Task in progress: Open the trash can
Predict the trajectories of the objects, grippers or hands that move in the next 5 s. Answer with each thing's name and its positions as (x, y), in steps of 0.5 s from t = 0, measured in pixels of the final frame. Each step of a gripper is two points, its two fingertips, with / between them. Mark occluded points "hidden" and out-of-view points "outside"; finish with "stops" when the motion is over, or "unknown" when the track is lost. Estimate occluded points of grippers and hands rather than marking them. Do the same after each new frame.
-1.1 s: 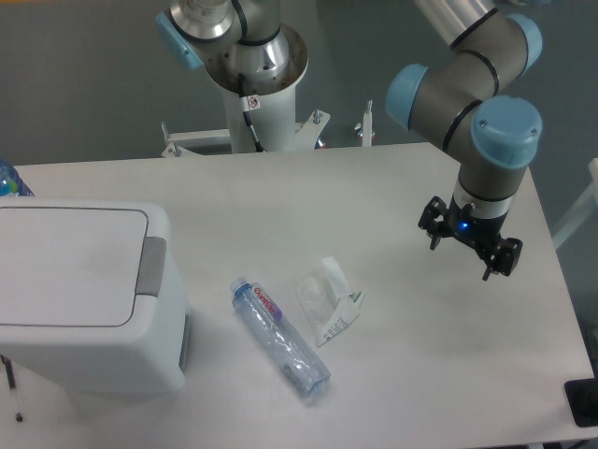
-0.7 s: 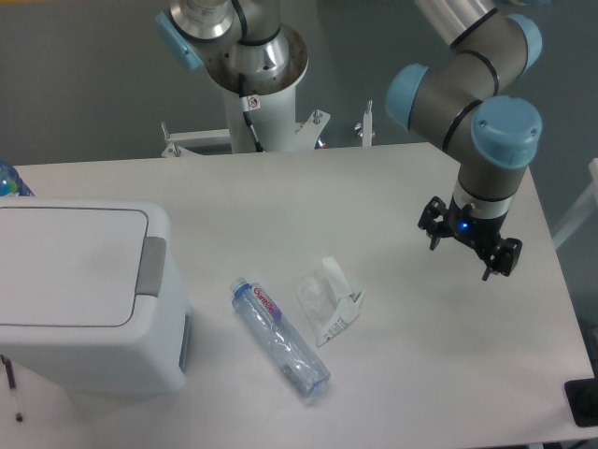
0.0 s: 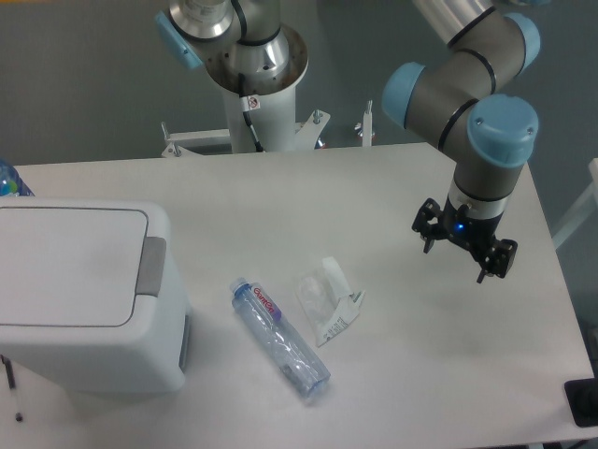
gripper: (481, 275)/(432, 247) (457, 284)/(404, 263) (415, 301)/(358, 289) (370, 319)/(312, 312) (315, 324)/(253, 318) (281, 301)/(216, 291) (247, 280)/(178, 265) (234, 277)/(166, 261) (235, 283)/(167, 268) stops

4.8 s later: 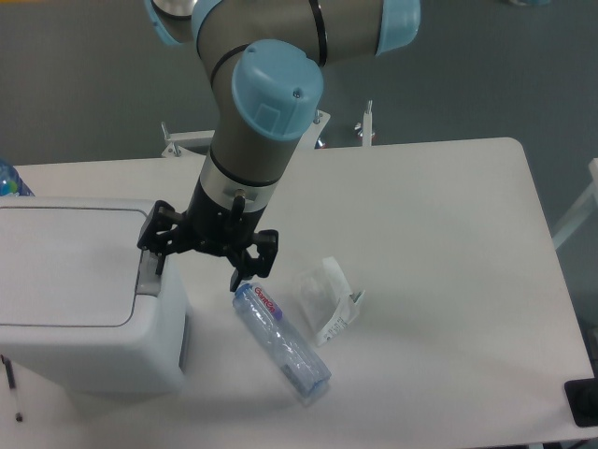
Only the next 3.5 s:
gripper: (231, 283)/(163, 268) (231, 284)/(163, 269) (237, 283)/(168, 267) (303, 283)/(236, 269) (388, 277)/(325, 262) (457, 278)/(399, 258) (492, 262)/(440, 232) (499, 261)/(453, 225)

